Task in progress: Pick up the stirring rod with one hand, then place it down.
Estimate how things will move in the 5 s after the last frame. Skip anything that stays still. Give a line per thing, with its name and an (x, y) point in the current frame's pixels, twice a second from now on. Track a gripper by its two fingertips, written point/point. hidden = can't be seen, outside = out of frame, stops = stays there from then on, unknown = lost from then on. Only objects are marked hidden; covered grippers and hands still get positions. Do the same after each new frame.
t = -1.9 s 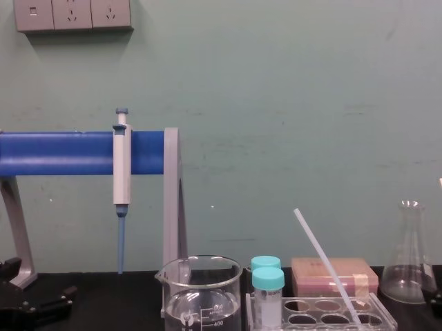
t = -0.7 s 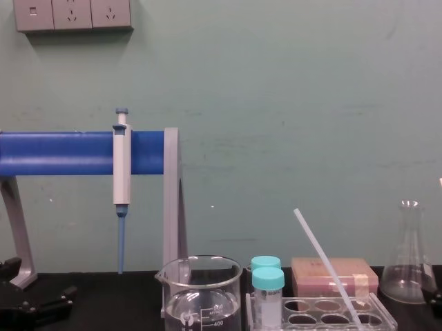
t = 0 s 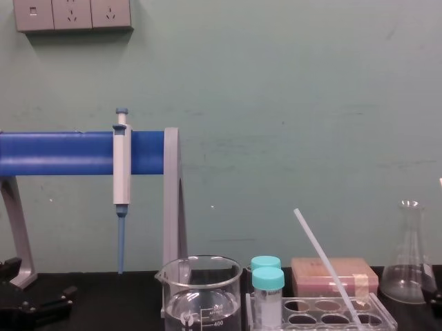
right black gripper: (424, 293)/(441, 270) (414, 257)/(441, 231) (373, 225)/(412, 198) (336, 215)/(372, 189) (312, 223)/(342, 201) (299, 238)/(327, 218) (296, 250)/(323, 232) (296, 252)/(323, 234) (297, 251)/(321, 236) (304, 248)/(318, 238) (311, 245)/(316, 241)

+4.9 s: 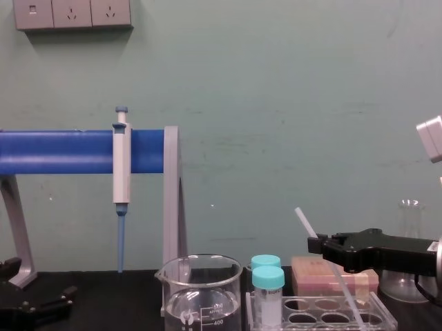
translucent white stirring rod: (338, 279) (338, 279) (338, 272) (346, 231) (353, 190) (373, 200) (381, 212) stops
right black gripper: (311, 245)/(316, 241) (311, 245)/(316, 241) (311, 239)/(316, 234) (322, 195)/(328, 190) (332, 151)/(340, 146) (356, 159)/(365, 153) (366, 171)/(375, 165) stops

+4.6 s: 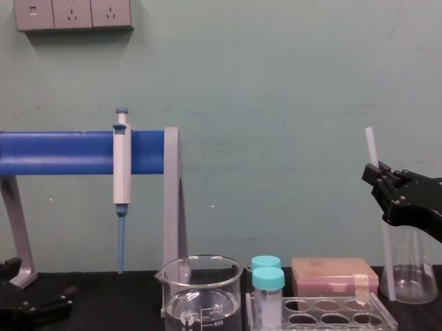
translucent white stirring rod: (383, 214) (383, 214) (383, 214) (383, 214) (383, 214) (375, 213) (357, 210) (349, 218) (340, 225) (338, 241) (338, 263)
right black gripper: (367, 173)/(376, 168) (367, 173)/(376, 168) (367, 173)/(376, 168) (367, 173)/(376, 168) (367, 173)/(376, 168) (359, 172)/(368, 167) (339, 171)/(348, 165) (332, 179)/(340, 174) (323, 186)/(331, 181) (320, 202)/(329, 197) (319, 223)/(327, 219)

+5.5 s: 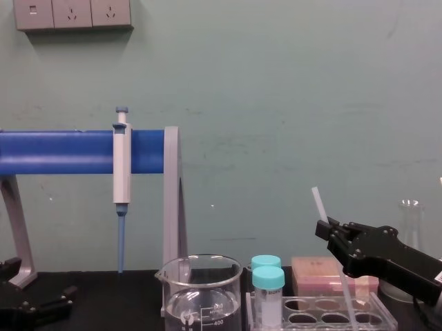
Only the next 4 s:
translucent white stirring rod: (338, 267) (337, 266) (334, 280) stops
right black gripper: (319, 228)/(327, 223) (317, 228)/(327, 222) (306, 231)/(331, 217) (301, 235)/(338, 214) (311, 218)/(350, 199) (347, 204)/(392, 189) (390, 230)/(438, 221) (399, 254)/(441, 245) (399, 253)/(441, 244)

